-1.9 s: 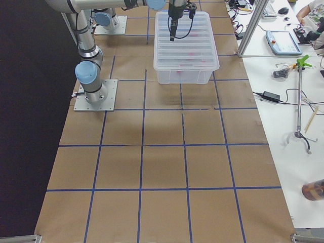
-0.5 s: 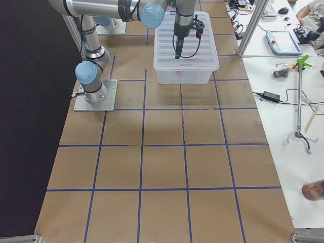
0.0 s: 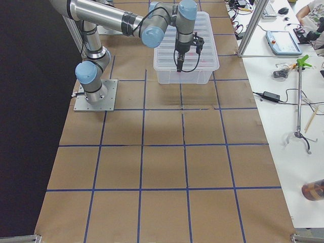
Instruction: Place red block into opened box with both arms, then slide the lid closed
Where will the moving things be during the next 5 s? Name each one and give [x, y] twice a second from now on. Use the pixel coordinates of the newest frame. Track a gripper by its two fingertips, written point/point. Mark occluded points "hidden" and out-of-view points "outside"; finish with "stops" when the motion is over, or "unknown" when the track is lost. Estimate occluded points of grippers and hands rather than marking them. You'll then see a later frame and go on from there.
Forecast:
clear ribbed plastic lid: [184, 39] [184, 39] [184, 41] [185, 44] [185, 47] [185, 52] [185, 58] [185, 63] stops
robot's left gripper: outside outside outside outside outside outside outside [176, 9]/[166, 9] [180, 18]/[170, 17] [180, 20]/[171, 20] [178, 21]/[175, 21]
robot's right gripper: [181, 59]/[179, 71] [182, 62]/[180, 73] [183, 67]/[182, 77] [183, 69]/[183, 80] [183, 76]/[185, 87] [183, 83]/[185, 95] [183, 91]/[186, 102] [182, 97]/[185, 109] [182, 93]/[184, 105] [183, 66]/[182, 78] [180, 33]/[178, 44]

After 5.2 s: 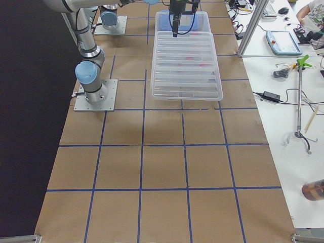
robot's left gripper: [179, 18]/[175, 18] [177, 8]/[173, 8] [176, 11]/[172, 11] [179, 23]/[174, 24] [181, 38]/[177, 38] [182, 39]/[177, 40] [183, 24]/[172, 25] [181, 5]/[171, 8] outside outside outside
robot's right gripper: [177, 27]/[175, 37] [175, 23]/[172, 33] [176, 25]/[174, 35] [177, 26]/[175, 36] [177, 27]/[175, 37] [177, 26]/[175, 36] [177, 26]/[175, 36] [177, 27]/[175, 37] [181, 39]/[180, 50] [186, 69]/[186, 82] [187, 100]/[187, 114]

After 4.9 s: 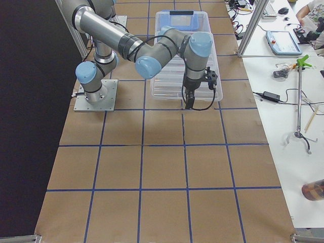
clear ribbed plastic lid: [185, 65] [185, 65] [185, 64] [185, 64] [185, 62] [185, 58] [185, 53] [185, 49] [185, 46] [184, 43] [184, 41]
robot's right gripper: [187, 94]/[187, 108] [184, 109]/[184, 123] [181, 108]/[181, 121] [178, 103]/[177, 117] [177, 99]/[175, 112] [178, 94]/[177, 107] [179, 87]/[179, 100] [180, 82]/[179, 94] [181, 78]/[180, 90] [179, 76]/[177, 88] [178, 72]/[177, 84]

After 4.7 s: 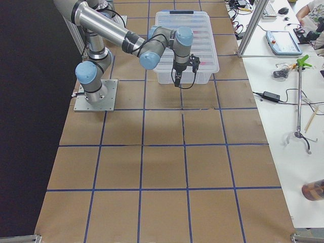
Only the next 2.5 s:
robot's right gripper: [178, 74]/[177, 86] [179, 71]/[177, 83] [181, 65]/[179, 76] [180, 42]/[178, 53] [175, 23]/[173, 33] [174, 23]/[172, 33]

